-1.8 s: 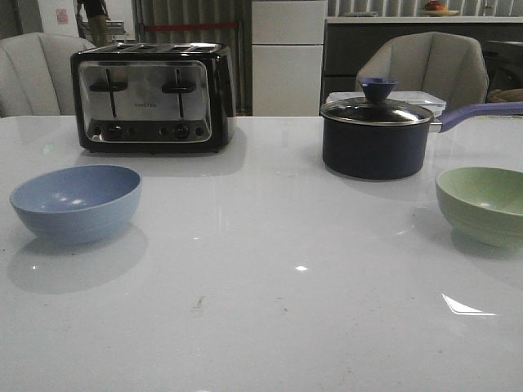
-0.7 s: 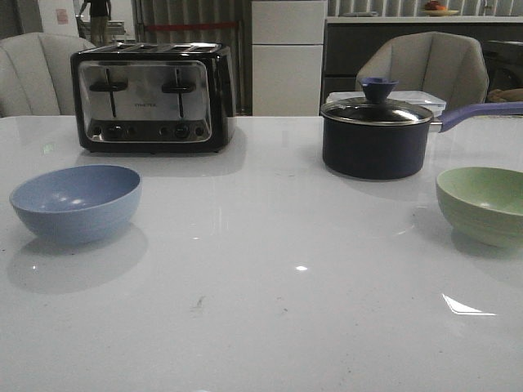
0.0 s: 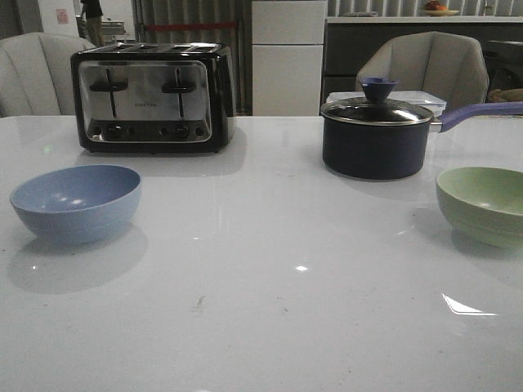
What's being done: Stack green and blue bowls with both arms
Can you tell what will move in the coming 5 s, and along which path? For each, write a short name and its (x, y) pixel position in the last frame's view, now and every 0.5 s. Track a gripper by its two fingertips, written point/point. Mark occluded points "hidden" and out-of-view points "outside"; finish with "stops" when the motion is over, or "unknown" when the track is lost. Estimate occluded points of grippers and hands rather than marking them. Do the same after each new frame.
green bowl: (494, 207) (494, 207) (494, 207) (494, 207) (494, 207) (494, 207) (457, 210) (371, 215) (285, 220) (263, 256) (261, 259)
robot's right gripper: outside outside outside outside outside outside outside (504, 178)/outside (326, 206)/(341, 203) (304, 257)/(320, 253) (285, 217)/(323, 210)

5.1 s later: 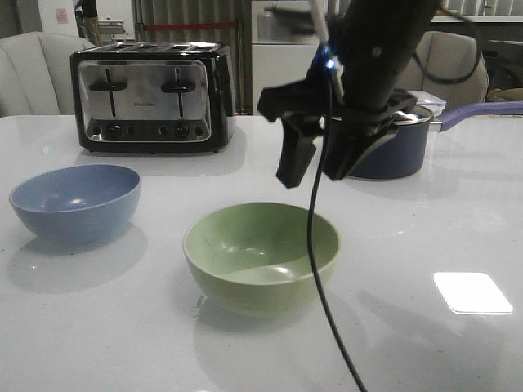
blue bowl: (76, 203) (76, 203) (76, 203) (76, 203) (76, 203) (76, 203) (88, 169) (170, 141) (259, 157) (265, 209) (257, 222)
robot's left gripper: outside outside outside outside (10, 215)/(53, 215) (32, 217)/(46, 217) (37, 204)/(48, 204) (119, 114)/(129, 114) (223, 150)/(233, 152) (217, 197)/(227, 200) (216, 200)/(226, 203)
robot's right gripper: (284, 192)/(323, 185) (343, 106)/(386, 96) (488, 130)/outside (491, 134)/outside stops

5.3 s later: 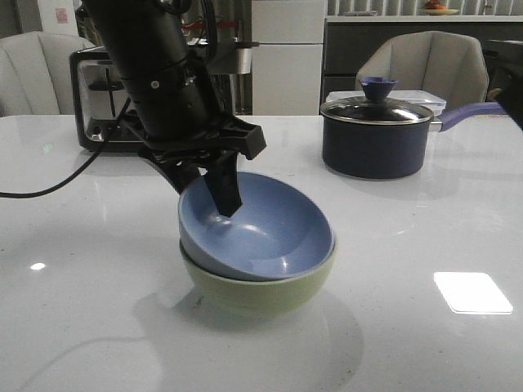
robot's left gripper: (209, 210)/(234, 219) (198, 145)/(230, 154) (70, 11)/(106, 14) outside outside outside outside outside outside outside outside
robot's right gripper: (492, 134)/outside (492, 134)/outside (492, 134)/outside (492, 134)/outside (495, 132)/outside (506, 127)/(520, 120) stops

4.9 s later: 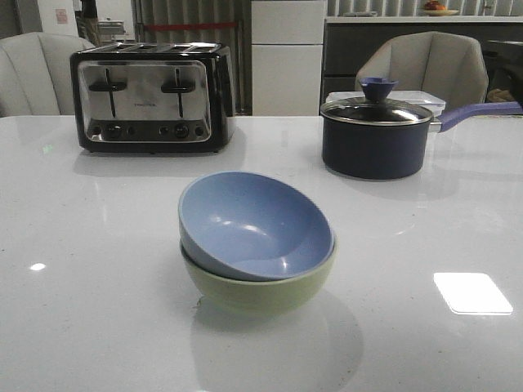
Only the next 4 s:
robot's right gripper: (507, 127)/(521, 120) (507, 127)/(521, 120) (507, 127)/(521, 120) outside outside outside outside outside outside

